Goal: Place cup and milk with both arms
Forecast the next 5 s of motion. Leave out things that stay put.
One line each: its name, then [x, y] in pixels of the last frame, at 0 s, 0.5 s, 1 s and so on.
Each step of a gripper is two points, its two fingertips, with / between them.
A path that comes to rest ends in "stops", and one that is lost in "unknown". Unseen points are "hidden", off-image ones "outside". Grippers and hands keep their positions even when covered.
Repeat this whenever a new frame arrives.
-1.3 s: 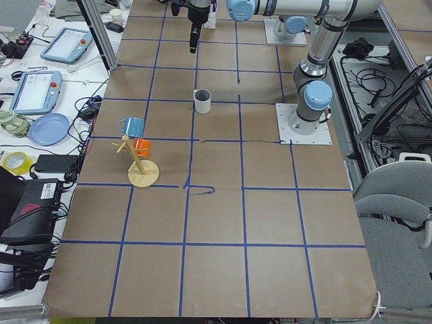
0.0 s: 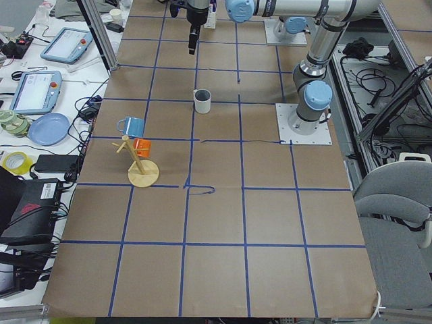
white mug: [202, 101] [202, 101] [202, 101] [202, 101] [202, 101] [202, 101] [197, 96] [190, 88] [184, 78] [180, 63] [175, 64]
left gripper: [191, 55]/[192, 51] [191, 58]/[192, 54] [192, 66]/[193, 62] [196, 86]/[197, 80] [199, 106]/[200, 99] [200, 110]/[201, 103] [197, 103]/[197, 98] [192, 93]/[192, 89] [187, 81]/[187, 78] [184, 67]/[184, 63] [179, 67]/[180, 63]

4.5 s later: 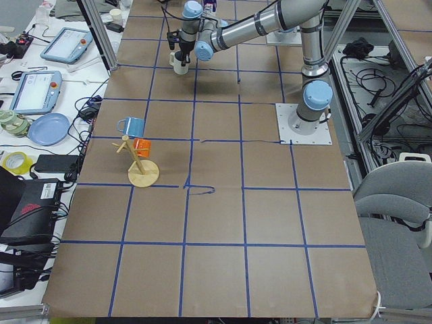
blue and white milk carton: [210, 14] [210, 14] [207, 14] [200, 15] [192, 19] [184, 29] [177, 38] [175, 41] stops
left gripper: [184, 66]/[184, 63] [179, 67]/[180, 63] [174, 69]/[175, 65] [169, 74]/[170, 70] [168, 76]/[170, 72] [178, 72]/[179, 68] [187, 68]/[188, 64] stops
right gripper: outside outside outside outside [191, 10]/[192, 5] [183, 19]/[184, 14] [176, 28]/[176, 23] [174, 31]/[174, 26] stops

